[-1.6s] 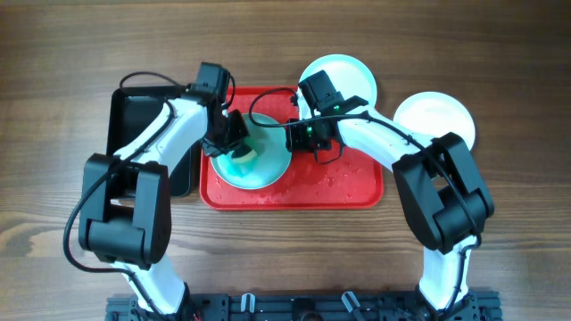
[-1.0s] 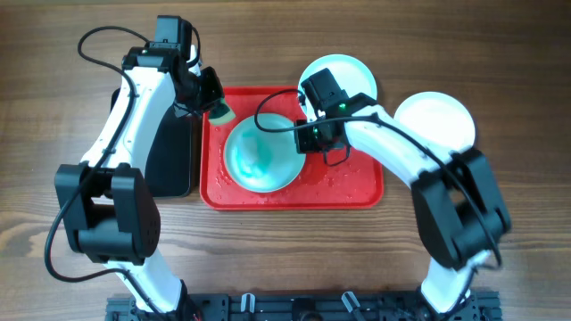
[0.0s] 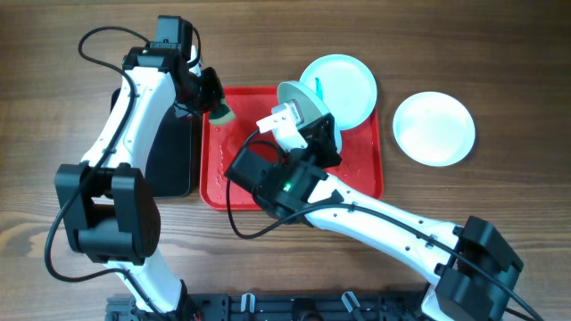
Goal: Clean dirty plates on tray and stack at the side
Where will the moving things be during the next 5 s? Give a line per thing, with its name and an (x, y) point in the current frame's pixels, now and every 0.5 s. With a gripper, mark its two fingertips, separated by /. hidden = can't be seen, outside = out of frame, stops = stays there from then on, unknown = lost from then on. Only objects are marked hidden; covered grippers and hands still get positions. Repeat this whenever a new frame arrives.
light blue plate: (309, 119) (395, 106) (444, 111) (440, 121) (437, 124) stops
light blue plate: (337, 92) (337, 92) (337, 92) (337, 92) (337, 92) (329, 101) (309, 124) (299, 135) (286, 137) (275, 137) (275, 136)
green and yellow sponge: (219, 111) (219, 112) (219, 112) (218, 112) (218, 112) (218, 112) (218, 112) (218, 112) (226, 115) (245, 131) (252, 139)
robot's left gripper: (216, 105)/(216, 105) (215, 105)/(215, 105) (214, 105)/(214, 105) (214, 105)/(214, 105) (213, 105)/(213, 105) (213, 105)/(213, 105) (213, 105)/(213, 105) (213, 105)/(213, 105) (223, 106)/(223, 106) (249, 125)/(249, 125) (283, 141)/(283, 141)
robot's right gripper: (330, 116)/(330, 116) (402, 105)/(403, 105) (492, 130)/(492, 130) (456, 134)/(472, 145) (364, 103)/(375, 108) (356, 126)/(362, 128) (328, 134)/(348, 133) (331, 121)/(339, 119) (319, 136)/(319, 136) (312, 139)/(312, 139) (312, 139)/(313, 139)

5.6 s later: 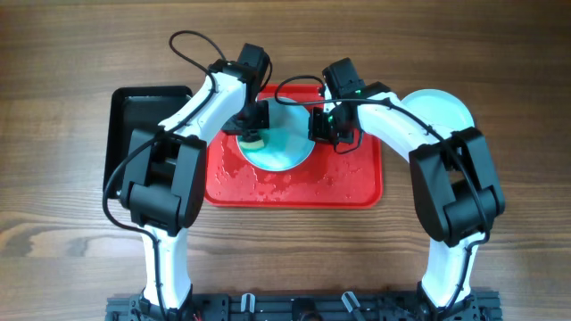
light blue plate: (276, 134) (276, 133) (274, 137) (274, 138) (300, 126) (326, 114) (339, 109) (350, 112) (428, 99) (431, 112) (433, 124)
green and yellow sponge: (252, 140) (274, 135) (266, 139) (266, 132) (255, 106) (242, 94) (240, 95) (240, 95) (238, 95) (207, 105) (176, 114)
robot's left gripper: (251, 133)/(251, 133) (291, 141)/(291, 141) (249, 131)/(249, 131) (283, 140)/(283, 140) (237, 88)/(237, 88) (239, 92)/(239, 92) (238, 93)/(238, 93) (237, 94)/(237, 94) (236, 94)/(236, 94) (234, 94)/(234, 94) (179, 104)/(179, 104)
robot's right gripper: (312, 138)/(313, 138) (314, 138)/(314, 138) (311, 138)/(311, 138) (311, 139)/(311, 139) (331, 133)/(331, 133) (368, 115)/(369, 115) (367, 109)/(367, 109) (384, 117)/(385, 117) (470, 121)/(471, 121) (469, 140)/(481, 151) (418, 104)/(454, 120)

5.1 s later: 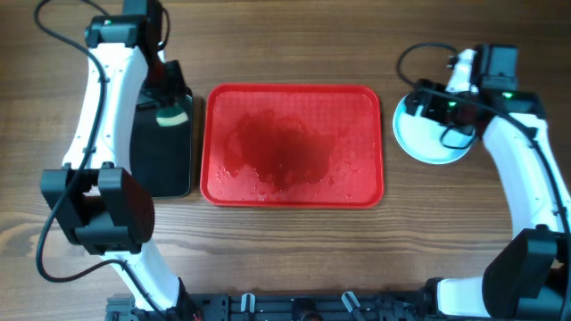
green and yellow sponge: (171, 115) (158, 127) (156, 135) stops
robot's left gripper: (168, 105)/(168, 105) (141, 132)/(161, 128) (120, 109)/(165, 98) (116, 99)/(162, 87) (116, 99)/(162, 87) (116, 99)/(163, 87) (116, 99)/(163, 87) (116, 99)/(163, 87) (116, 99)/(163, 87) (87, 60)/(147, 49) (134, 145)/(185, 143)
robot's right gripper: (405, 101)/(443, 114) (370, 109)/(409, 115) (370, 111)/(410, 117) (400, 109)/(452, 106) (410, 96)/(466, 90) (396, 153)/(446, 140) (390, 168)/(438, 155) (387, 172)/(433, 160) stops

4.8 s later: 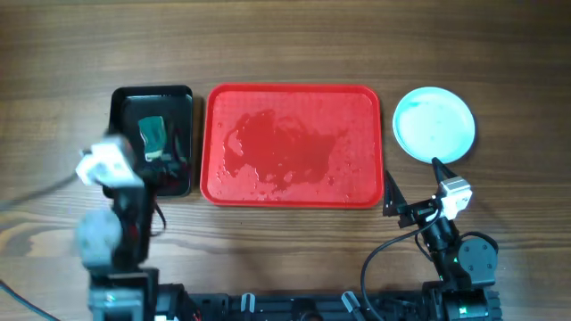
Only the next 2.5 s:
robot's left gripper: (114, 121)/(169, 115) (150, 164)/(198, 163) (153, 169)/(200, 167) stops

